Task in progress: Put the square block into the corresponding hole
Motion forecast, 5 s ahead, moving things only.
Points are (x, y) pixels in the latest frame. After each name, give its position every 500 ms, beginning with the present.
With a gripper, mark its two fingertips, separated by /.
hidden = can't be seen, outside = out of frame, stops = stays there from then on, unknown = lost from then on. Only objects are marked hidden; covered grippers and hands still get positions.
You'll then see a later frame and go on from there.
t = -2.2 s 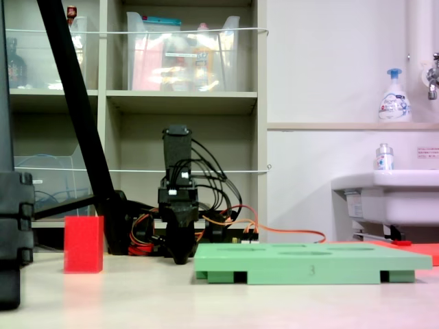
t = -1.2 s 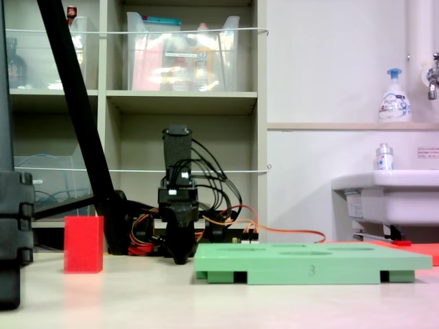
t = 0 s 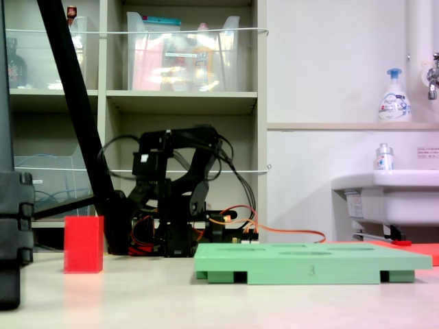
red square block: (84, 245) (84, 245) (84, 245) (84, 245) (85, 244) (87, 243) (90, 242) (119, 218) (172, 200) (236, 202) (270, 210)
gripper: (166, 244)/(163, 246) (157, 196)/(155, 190) (143, 187)/(142, 185) (136, 203)/(135, 213) (131, 213)/(131, 228) (127, 232)/(126, 241) (127, 233)/(126, 241) (132, 216)/(133, 222) (171, 200)/(194, 201) (203, 207)/(236, 210) (233, 211)/(266, 215)

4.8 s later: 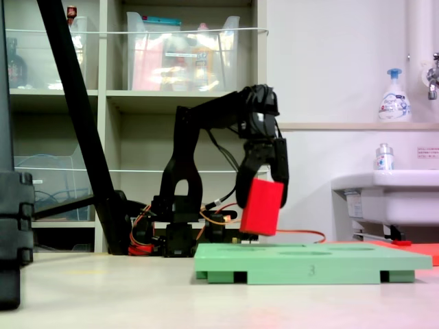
red square block: (261, 207) (278, 214) (287, 221) (293, 229) (291, 237) (289, 241) stops
gripper: (224, 209)/(258, 213) (239, 215)/(272, 219) (246, 219)/(278, 223) (255, 225)/(286, 230) (253, 235)/(284, 241) (230, 206)/(292, 216) (185, 152)/(242, 129) (177, 159)/(185, 132) (180, 225)/(189, 209) (182, 293)/(187, 268) (181, 295)/(187, 274)

